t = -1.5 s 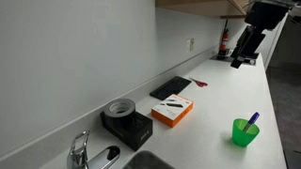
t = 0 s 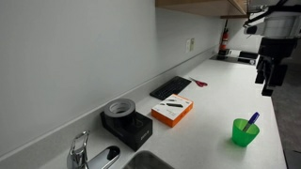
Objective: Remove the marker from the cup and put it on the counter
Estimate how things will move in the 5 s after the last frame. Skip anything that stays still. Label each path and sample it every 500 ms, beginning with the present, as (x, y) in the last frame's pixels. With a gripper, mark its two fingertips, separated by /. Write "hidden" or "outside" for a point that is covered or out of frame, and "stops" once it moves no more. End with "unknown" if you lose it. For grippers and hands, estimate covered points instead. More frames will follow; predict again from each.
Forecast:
blue-capped marker: (249, 125) (249, 125) (249, 125) (249, 125) (249, 125) (249, 125) (244, 122) (241, 117) (239, 107) (227, 113) (211, 131)
green plastic cup: (245, 132) (245, 132) (245, 132) (245, 132) (245, 132) (245, 132) (235, 124) (230, 121) (228, 122) stops
gripper: (259, 83)/(266, 95) (257, 93)/(262, 106) (257, 94)/(262, 107) (259, 103)/(264, 117) (259, 109)/(265, 123) (258, 115)/(262, 126) (258, 120)/(259, 122) (257, 118)/(258, 120) (257, 106)/(257, 107) (253, 109)/(254, 111) (224, 131)/(225, 133)

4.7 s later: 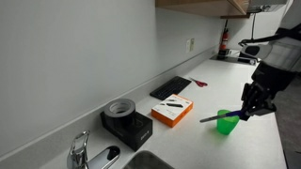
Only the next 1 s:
blue-capped marker: (222, 116) (206, 136) (199, 141)
gripper: (241, 116)/(242, 118) (222, 138)/(223, 140) (216, 142)/(218, 148)

